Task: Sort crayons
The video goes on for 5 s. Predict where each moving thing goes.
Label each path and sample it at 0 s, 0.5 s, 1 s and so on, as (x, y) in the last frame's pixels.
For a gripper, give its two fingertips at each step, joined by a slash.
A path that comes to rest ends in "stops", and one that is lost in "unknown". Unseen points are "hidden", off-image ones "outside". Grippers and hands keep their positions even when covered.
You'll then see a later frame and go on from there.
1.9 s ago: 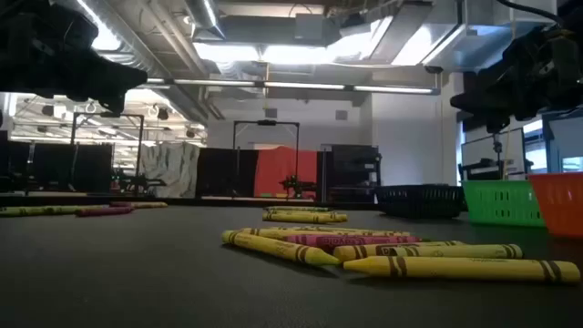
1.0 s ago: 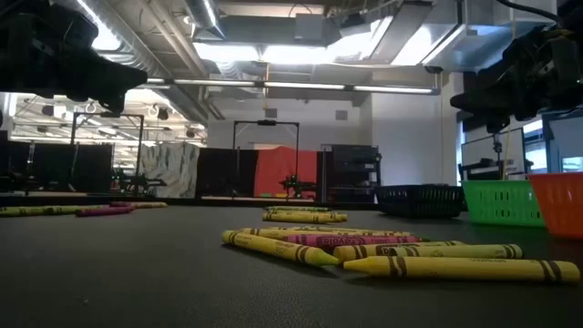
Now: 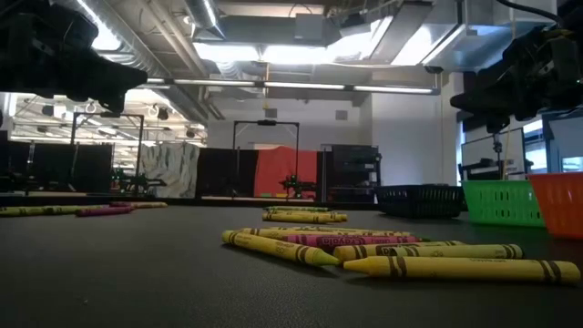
left gripper: (148, 76)/(145, 77) (148, 76)/(145, 77) (157, 74)/(155, 76) (168, 87)/(165, 88) (174, 118)/(171, 119) (170, 154)/(168, 153) (166, 181)/(162, 178) (163, 191)/(157, 188) (161, 195)/(154, 193) (159, 200)/(151, 199) (157, 204)/(149, 202)
right gripper: (450, 100)/(453, 103) (450, 100)/(453, 103) (446, 94)/(449, 97) (442, 87)/(445, 89) (442, 63)/(445, 66) (447, 29)/(450, 32) (434, 26)/(436, 29) (419, 33)/(422, 36) (413, 36)/(416, 39) (407, 38)/(410, 41) (404, 40)/(407, 43)

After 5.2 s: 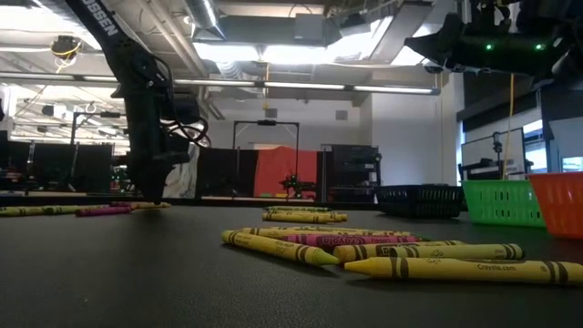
yellow crayon: (151, 205) (155, 205) (163, 205) (230, 128) (282, 80) (296, 67) (298, 62) (312, 73) (341, 108) (374, 147) (406, 186)
left gripper: (157, 205)/(149, 202) (153, 209)/(151, 205) (156, 209)/(154, 205) (232, 128)/(229, 128) (283, 85)/(280, 87) (298, 71)/(295, 73) (301, 66)/(298, 68) (299, 74)/(297, 77) (297, 80)/(295, 83) (296, 85)/(293, 88) (294, 90)/(291, 93)
right gripper: (404, 41)/(406, 44) (403, 42)/(406, 45) (402, 46)/(404, 49) (380, 54)/(383, 58) (336, 67)/(337, 72) (308, 49)/(308, 55) (294, 47)/(295, 51) (302, 68)/(305, 70) (332, 106)/(335, 107) (367, 147)/(369, 147) (401, 188)/(404, 187)

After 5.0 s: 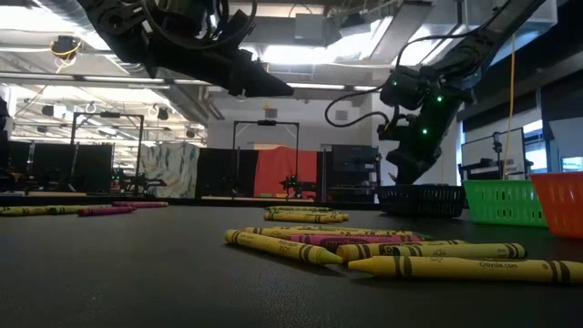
pink crayon: (144, 205) (144, 205) (144, 205) (144, 205) (144, 205) (145, 205) (148, 205) (155, 200) (182, 180) (258, 129) (292, 95)
left gripper: (294, 90)/(291, 93) (290, 103)/(287, 106) (234, 162)/(227, 160) (203, 178)/(196, 176) (171, 194)/(165, 192) (153, 205)/(148, 203) (153, 209)/(150, 205) (157, 204)/(155, 201) (183, 181)/(181, 180) (259, 129)/(257, 129) (297, 93)/(294, 95)
right gripper: (401, 188)/(404, 187) (388, 179)/(386, 176) (331, 94)/(332, 97) (331, 99)/(333, 103) (332, 105)/(334, 108) (332, 108)/(334, 111) (332, 109)/(334, 112) (331, 110)/(333, 113) (326, 109)/(329, 114) (316, 94)/(318, 100) (301, 72)/(302, 79)

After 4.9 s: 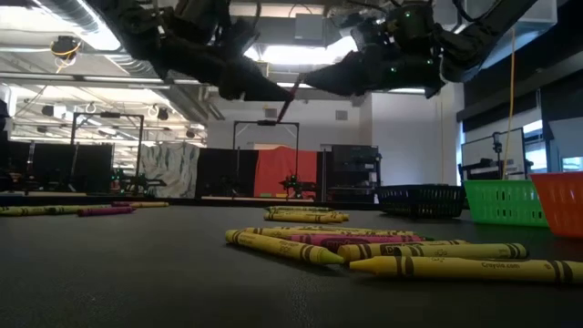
pink crayon: (290, 97) (302, 84) (303, 78) (318, 86) (380, 116) (442, 146) (504, 176) hidden hidden hidden hidden
left gripper: (294, 97)/(291, 98) (307, 79)/(304, 81) (308, 76)/(305, 77) (302, 96)/(299, 99) (302, 99)/(298, 102) (301, 102)/(297, 105) (300, 105)/(296, 108) (300, 105)/(296, 108) (298, 106)/(295, 110) (285, 127)/(280, 129) (241, 157)/(233, 155)
right gripper: (302, 76)/(303, 83) (297, 59)/(298, 66) (296, 64)/(298, 67) (309, 73)/(312, 76) (374, 109)/(375, 110) (439, 145)/(438, 144) (504, 180)/(501, 179) (499, 181)/(495, 178) (414, 142)/(409, 138) (354, 103)/(353, 104) (332, 84)/(334, 88)

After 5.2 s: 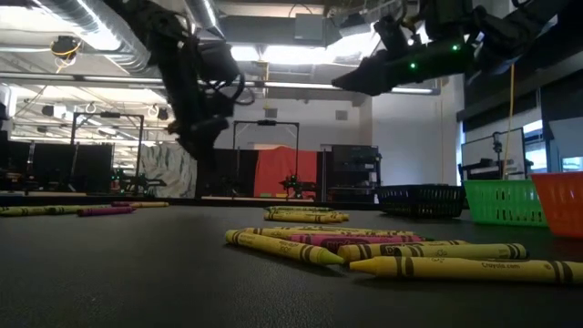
left gripper: (216, 169)/(207, 166) (183, 185)/(174, 182) (173, 200)/(163, 197) (172, 207)/(163, 203) (171, 209)/(166, 205) (176, 197)/(174, 194) (201, 167)/(197, 165) (181, 184)/(173, 181) (164, 202)/(156, 198) (161, 206)/(152, 202) (159, 207)/(152, 203)

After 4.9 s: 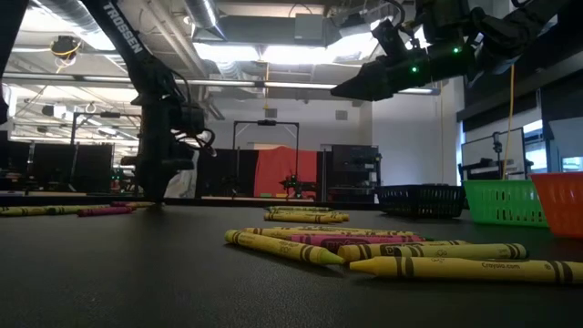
yellow crayon: (146, 205) (148, 205) (150, 205) (163, 197) (221, 156) (271, 104) (301, 73) (305, 73) (307, 77) (366, 117) (404, 170)
left gripper: (159, 207)/(151, 203) (159, 208)/(153, 204) (159, 209)/(155, 204) (170, 200)/(168, 196) (230, 152)/(227, 151) (277, 95)/(274, 97) (304, 59)/(302, 61) (310, 59)/(307, 61) (310, 67)/(306, 70) (289, 102)/(285, 106) (285, 109)/(281, 113)
right gripper: (330, 89)/(332, 94) (329, 89)/(331, 93) (329, 88)/(331, 93) (329, 87)/(330, 91) (327, 84)/(329, 89) (325, 75)/(327, 80) (308, 68)/(309, 75) (296, 72)/(298, 76) (298, 78)/(300, 81) (359, 118)/(362, 119) (400, 178)/(403, 177)

